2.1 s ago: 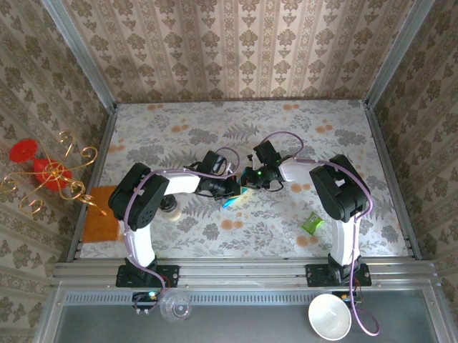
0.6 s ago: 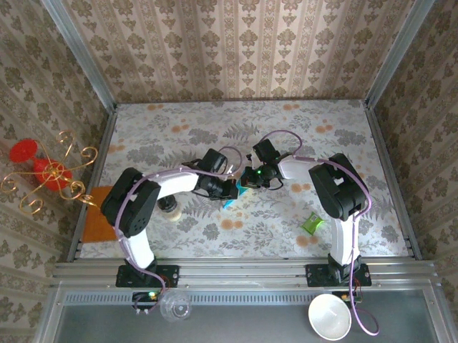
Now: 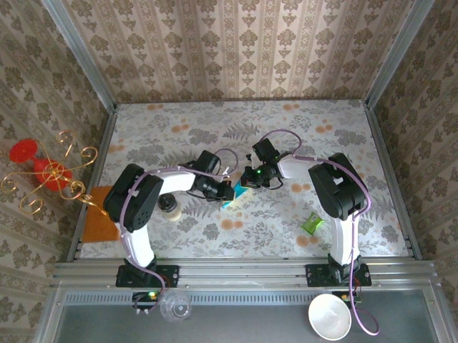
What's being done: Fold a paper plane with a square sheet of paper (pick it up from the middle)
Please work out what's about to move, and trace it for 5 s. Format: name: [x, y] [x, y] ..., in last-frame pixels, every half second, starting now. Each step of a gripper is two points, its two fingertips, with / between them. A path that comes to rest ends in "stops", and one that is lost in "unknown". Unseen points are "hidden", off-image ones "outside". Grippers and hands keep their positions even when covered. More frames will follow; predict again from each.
robot's left gripper: [233, 199]/[234, 199] [225, 206]/[226, 206] [221, 202]/[221, 202] [235, 198]/[236, 198] [234, 197]/[234, 197] [234, 197]/[234, 197] [234, 197]/[234, 197] [234, 197]/[234, 197] [227, 182]/[234, 180] [196, 180]/[213, 176] [184, 184]/[204, 180]
robot's right gripper: [244, 185]/[245, 185] [245, 186]/[245, 186] [244, 185]/[245, 185] [244, 185]/[244, 185] [247, 189]/[248, 189] [243, 188]/[244, 188] [252, 186]/[253, 186] [271, 178]/[271, 179] [277, 166]/[284, 170] [248, 180]/[264, 185] [242, 181]/[259, 186]

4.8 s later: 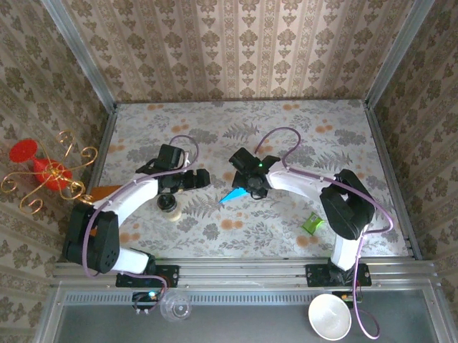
blue paper plane: [249, 186] [249, 186] [248, 186] [246, 188] [244, 190] [243, 192] [242, 193] [239, 189] [234, 185] [230, 186] [229, 186]
robot's left gripper: [187, 184]/[207, 180] [183, 184]/[204, 180] [183, 184]/[205, 180] [183, 184]/[205, 180] [185, 184]/[206, 181] [185, 185]/[206, 181] [185, 186]/[206, 182] [185, 186]/[206, 182] [183, 182]/[203, 177] [194, 186]/[207, 182] [213, 185]/[222, 182]
robot's right gripper: [242, 182]/[259, 188] [243, 181]/[260, 187] [253, 183]/[267, 189] [251, 185]/[263, 191] [245, 184]/[261, 192] [243, 186]/[259, 193] [247, 192]/[257, 197] [252, 195]/[253, 195] [236, 171]/[237, 172] [236, 182]/[237, 182] [238, 183]/[238, 184]

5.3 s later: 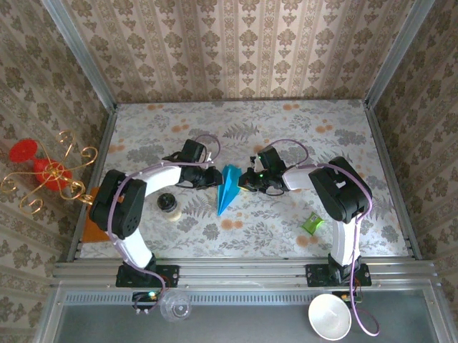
blue paper plane: [229, 186] [230, 183] [231, 184] [233, 185] [233, 185] [233, 186] [233, 186] [233, 186] [232, 185] [231, 173] [231, 148]
robot's left gripper: [218, 183]/[222, 182] [215, 179]/[216, 179] [212, 182]/[215, 181] [215, 182]/[222, 180] [224, 189]/[232, 189] [225, 197]/[235, 198] [225, 197]/[234, 199] [225, 197]/[232, 198] [227, 198]/[230, 198] [223, 179]/[224, 179] [228, 157]/[229, 157]
robot's right gripper: [239, 184]/[239, 184] [244, 184]/[245, 184] [245, 184]/[245, 184] [245, 184]/[245, 184] [245, 184]/[245, 184] [245, 184]/[245, 184] [245, 184]/[245, 184] [245, 184]/[245, 184] [243, 182]/[248, 185] [265, 169]/[279, 175] [274, 177]/[289, 182]

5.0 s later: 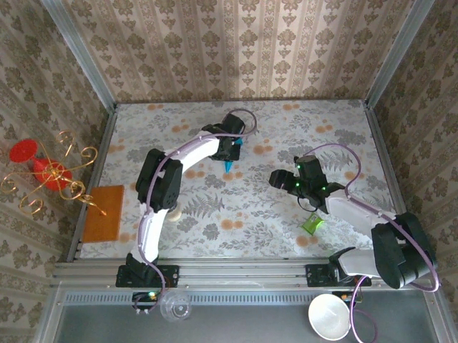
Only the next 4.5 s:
robot's left gripper: [228, 157]/[229, 157] [224, 157]/[229, 158] [222, 159]/[230, 159] [221, 159]/[232, 158] [220, 155]/[233, 154] [188, 138]/[213, 136] [131, 165]/[158, 158] [129, 171]/[155, 166] [134, 170]/[159, 167] [137, 162]/[162, 161]
robot's right gripper: [274, 177]/[289, 182] [275, 177]/[291, 182] [276, 177]/[292, 183] [277, 178]/[292, 183] [278, 175]/[295, 181] [298, 149]/[322, 156] [314, 150]/[340, 158] [315, 160]/[342, 166] [312, 158]/[337, 160] [310, 158]/[335, 160]

